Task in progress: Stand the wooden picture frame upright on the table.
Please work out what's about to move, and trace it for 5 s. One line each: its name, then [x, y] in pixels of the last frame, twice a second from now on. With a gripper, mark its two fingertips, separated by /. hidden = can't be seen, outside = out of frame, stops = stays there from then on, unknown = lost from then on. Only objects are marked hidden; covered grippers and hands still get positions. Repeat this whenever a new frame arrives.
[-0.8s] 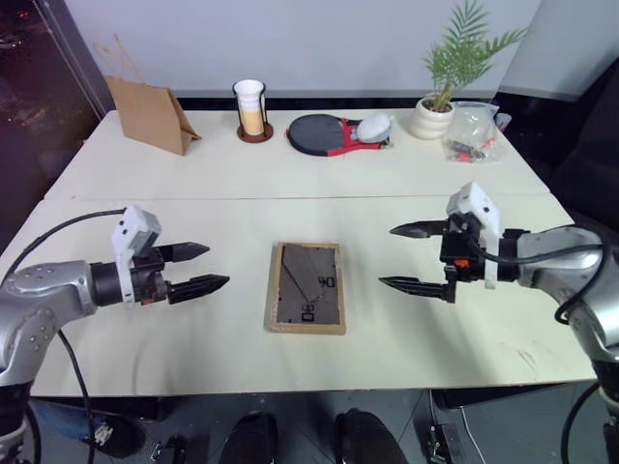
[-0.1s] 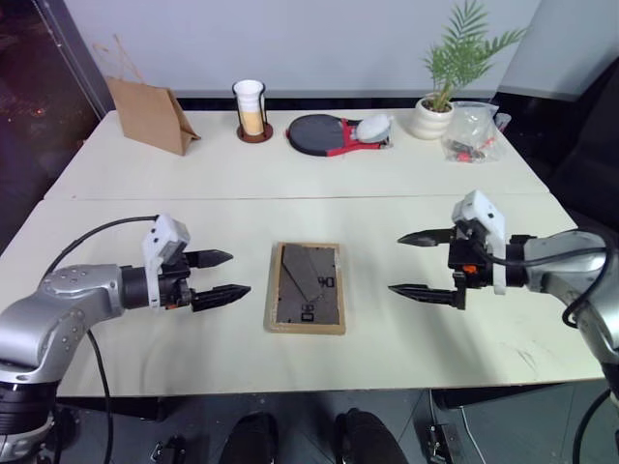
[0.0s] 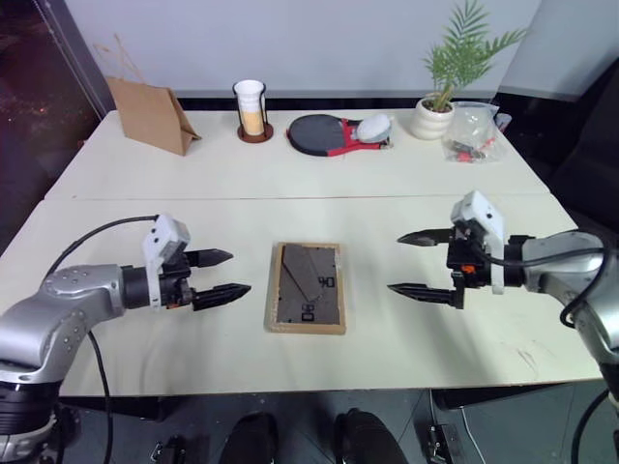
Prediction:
wooden picture frame: [308, 288] [308, 288] [297, 287] [288, 288] [286, 288] [286, 284] [287, 266] [287, 248] [297, 240] stops
left gripper: [233, 255]/[251, 287] [239, 254]/[254, 276] [249, 277]/[256, 283] [249, 292]/[252, 288] [247, 295]/[252, 291] [254, 297]/[262, 294] [260, 285]/[267, 280] [265, 273]/[272, 267] [276, 267]/[281, 261] stops
right gripper: [397, 240]/[387, 286] [389, 244]/[378, 275] [351, 268]/[345, 277] [325, 284]/[322, 280] [332, 287]/[330, 284] [336, 292]/[333, 289] [343, 279]/[340, 276] [350, 266]/[347, 263] [317, 184]/[301, 221] [291, 196]/[277, 233] [321, 201]/[308, 244]

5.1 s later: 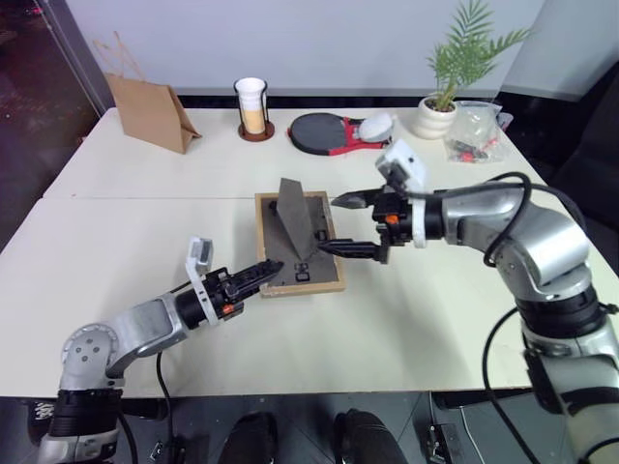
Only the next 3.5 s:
wooden picture frame: [298, 243] [300, 241] [304, 241] [306, 248] [303, 219] [298, 237] [310, 241] [309, 242]
left gripper: [278, 269]/[284, 263] [278, 269]/[283, 263] [280, 269]/[286, 264] [269, 274]/[280, 263] [211, 237]/[233, 256] [205, 236]/[228, 264] [211, 242]/[232, 271] [213, 244]/[233, 274]
right gripper: [330, 202]/[316, 246] [334, 186]/[337, 229] [319, 196]/[323, 218] [308, 211]/[315, 219] [306, 233]/[303, 242] [304, 262]/[300, 270] [347, 246]/[342, 268] [386, 227]/[380, 260]

